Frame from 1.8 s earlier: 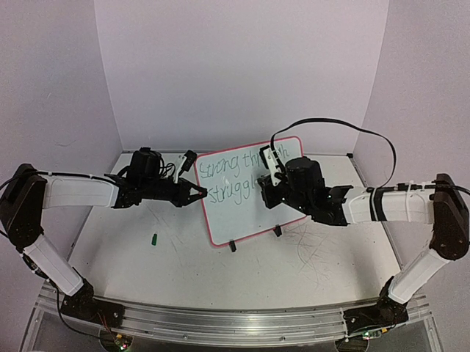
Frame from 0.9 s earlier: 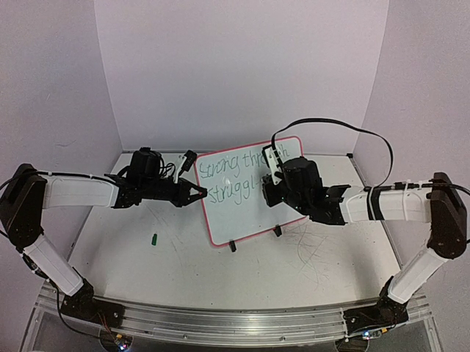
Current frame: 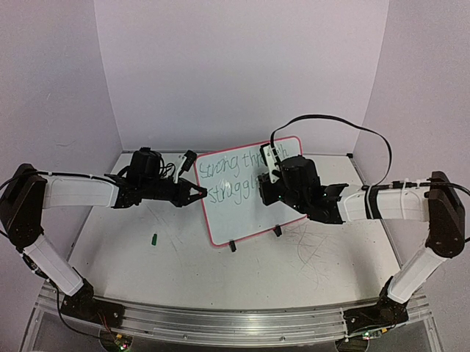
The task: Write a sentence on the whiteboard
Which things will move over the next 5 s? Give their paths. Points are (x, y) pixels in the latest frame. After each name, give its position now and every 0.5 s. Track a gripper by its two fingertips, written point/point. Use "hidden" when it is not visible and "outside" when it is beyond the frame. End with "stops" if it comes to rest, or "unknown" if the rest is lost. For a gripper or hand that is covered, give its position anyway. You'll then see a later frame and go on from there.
white marker pen: hidden hidden (272, 180) (272, 180) (271, 179) hidden hidden hidden hidden hidden (281, 186)
right gripper: (258, 177)/(260, 175) (260, 185)/(262, 182) (264, 180)/(267, 177) (267, 177)/(270, 174) (267, 176)/(269, 173) (266, 176)/(268, 173) (266, 177)/(268, 174) (268, 179)/(270, 176) (267, 183)/(269, 180) (268, 183)/(270, 180) (277, 183)/(279, 180)

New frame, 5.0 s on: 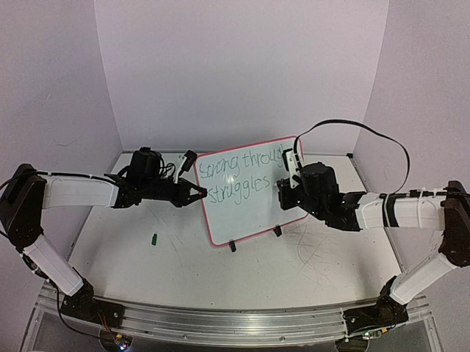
white marker pen: (281, 186) (278, 186) (281, 184) (320, 160) (319, 164) (312, 172) (313, 175) (303, 166) (286, 166) (265, 178) (247, 188)
green marker cap: (154, 239) (154, 239) (154, 239) (154, 239) (154, 239) (154, 239) hidden (195, 205) (201, 204) (214, 203) (224, 203)
left gripper: (207, 191)/(207, 194) (207, 191)/(207, 194) (207, 191)/(207, 194) (203, 190)/(204, 194) (187, 186)/(188, 190) (167, 221)/(164, 227) (158, 236)/(154, 240) (179, 219)/(179, 223) (200, 207)/(201, 211) (212, 205)/(213, 209) (221, 203)/(223, 208)
right gripper: (277, 183)/(279, 180) (273, 183)/(275, 180) (275, 181)/(278, 178) (313, 157)/(316, 154) (312, 161)/(315, 158) (305, 169)/(308, 166) (307, 172)/(310, 169) (295, 164)/(298, 161) (277, 166)/(279, 162) (256, 180)/(258, 177) (237, 193)/(240, 189)

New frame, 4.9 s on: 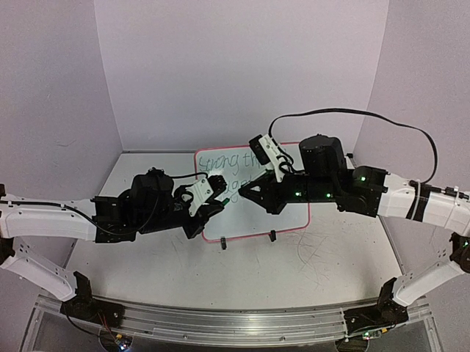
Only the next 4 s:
white marker pen: (248, 188) (242, 188) (233, 187) (232, 197) (194, 195) hidden hidden hidden (164, 235)
green marker cap: (225, 202) (223, 203) (220, 202) (219, 215) (190, 216) hidden hidden hidden (159, 249)
left gripper: (222, 203)/(223, 208) (220, 204)/(222, 208) (218, 203)/(220, 207) (217, 216)/(219, 220) (188, 218)/(192, 221) (164, 232)/(164, 235) (155, 211)/(154, 215) (143, 143)/(145, 148) (132, 76)/(136, 80)
right gripper: (239, 192)/(241, 188) (232, 194)/(235, 191) (224, 196)/(227, 192) (222, 209)/(224, 205) (263, 170)/(278, 161) (294, 141)/(322, 129) (308, 135)/(333, 125) (336, 113)/(352, 106) (364, 92)/(371, 87)

